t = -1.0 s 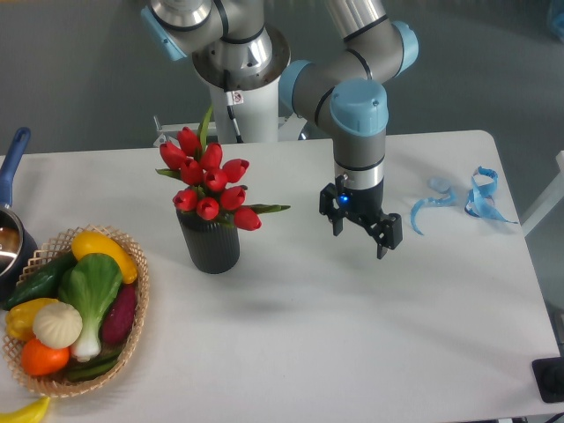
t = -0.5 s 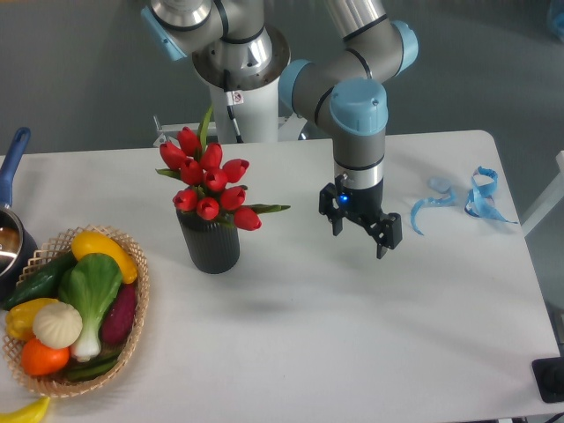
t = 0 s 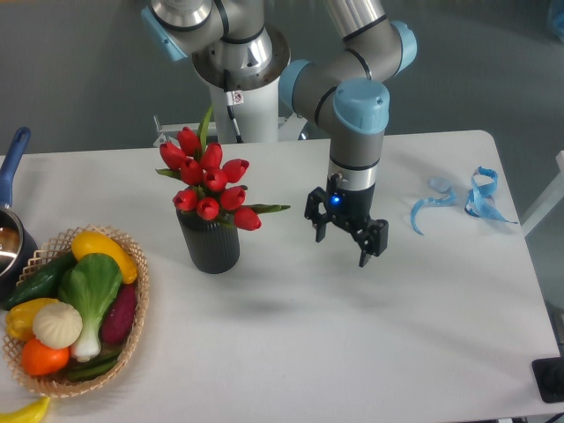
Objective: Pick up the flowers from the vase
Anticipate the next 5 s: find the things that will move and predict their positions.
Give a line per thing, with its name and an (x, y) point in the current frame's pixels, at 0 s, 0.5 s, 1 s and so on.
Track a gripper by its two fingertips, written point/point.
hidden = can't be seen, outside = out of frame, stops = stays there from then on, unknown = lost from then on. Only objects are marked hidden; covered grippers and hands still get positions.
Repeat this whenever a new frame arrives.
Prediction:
red tulip bouquet: (212, 188) (212, 188) (212, 188) (212, 188) (212, 188) (212, 189) (212, 194) (216, 198) (219, 178) (236, 155) (264, 129)
gripper: (362, 262)/(322, 239) (316, 267)/(273, 242) (331, 182)/(280, 169) (293, 182)/(245, 165) (250, 195)/(207, 168) (231, 214)/(191, 180) (226, 231)/(194, 201) (208, 217)/(207, 217) (204, 195)/(204, 195) (216, 179)/(216, 178) (239, 161)/(239, 161)

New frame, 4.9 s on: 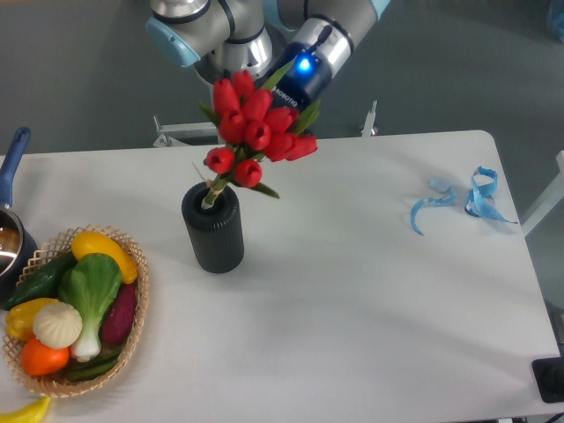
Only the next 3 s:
red tulip bouquet: (256, 134) (295, 111) (350, 127) (420, 189) (414, 263) (399, 311) (383, 319)
gripper: (230, 165)/(229, 165) (265, 143)/(264, 143) (319, 159)/(318, 159) (397, 219)/(396, 218) (408, 276)/(407, 276) (404, 303)/(401, 302) (386, 294)/(382, 293)

